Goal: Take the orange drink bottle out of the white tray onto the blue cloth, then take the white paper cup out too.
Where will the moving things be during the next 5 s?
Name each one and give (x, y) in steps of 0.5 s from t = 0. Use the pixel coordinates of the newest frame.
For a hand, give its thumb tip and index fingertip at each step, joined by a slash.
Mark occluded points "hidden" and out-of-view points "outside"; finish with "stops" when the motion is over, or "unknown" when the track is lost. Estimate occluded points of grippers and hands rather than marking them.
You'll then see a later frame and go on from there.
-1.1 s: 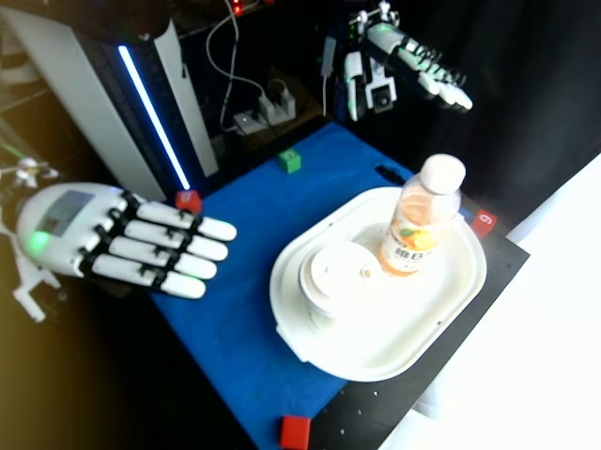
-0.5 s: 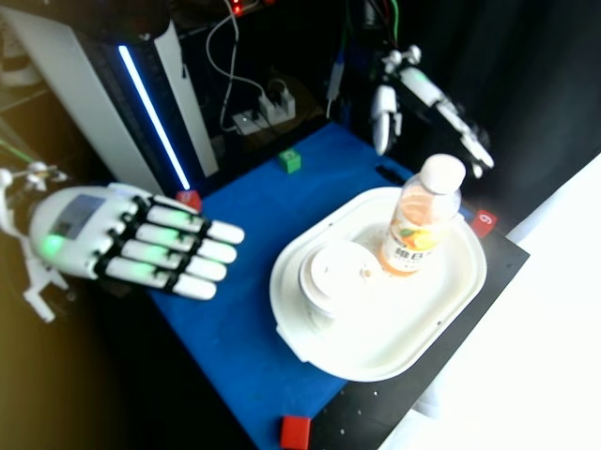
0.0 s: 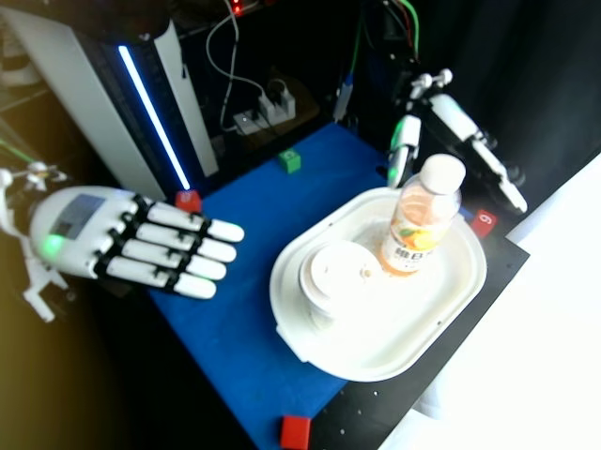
orange drink bottle: (420, 218) (420, 218) (400, 207) (375, 189) (350, 171) (335, 159) (335, 155) stops
white paper cup with lid: (339, 283) (339, 283) (339, 283) (339, 283) (339, 283) (339, 283) (339, 283) (339, 283) (339, 283) (337, 284) (308, 253)
left robot hand: (186, 219)/(243, 233) (186, 219)/(244, 232) (184, 223)/(241, 237) (183, 225)/(241, 239) (183, 226)/(241, 241) (197, 227)/(260, 235) (235, 229)/(308, 217) (272, 230)/(355, 199) (319, 258)/(407, 246) (325, 266)/(408, 270) (292, 233)/(366, 230)
right robot hand: (392, 186)/(525, 209) (385, 215)/(494, 217) (363, 206)/(451, 223) (345, 180)/(433, 199) (327, 153)/(415, 176) (322, 131)/(413, 151) (337, 118)/(435, 127) (351, 104)/(457, 102) (360, 103)/(463, 97) stops

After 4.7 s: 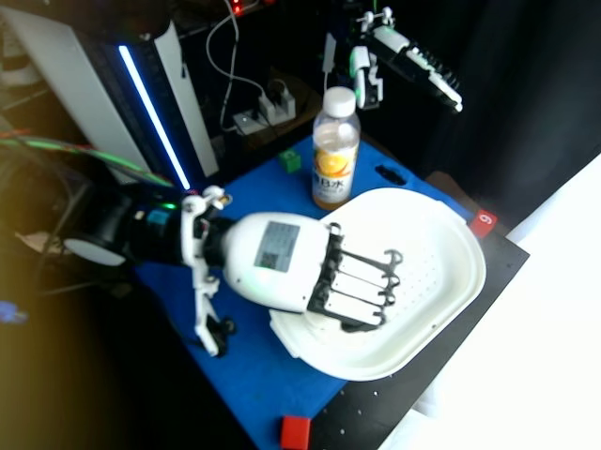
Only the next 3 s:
white paper cup with lid: (336, 285) (289, 232) (248, 198) (232, 236) stops
left robot hand: (321, 262)/(398, 268) (273, 213)/(344, 205) (232, 182)/(297, 165) (222, 223)/(280, 216) (216, 210)/(279, 178) (170, 184)/(232, 141) (143, 175)/(161, 132)
right robot hand: (361, 107)/(460, 102) (361, 106)/(462, 100) (362, 105)/(464, 98) (366, 106)/(466, 98) (369, 105)/(467, 96) (369, 103)/(468, 91) (369, 98)/(473, 80)

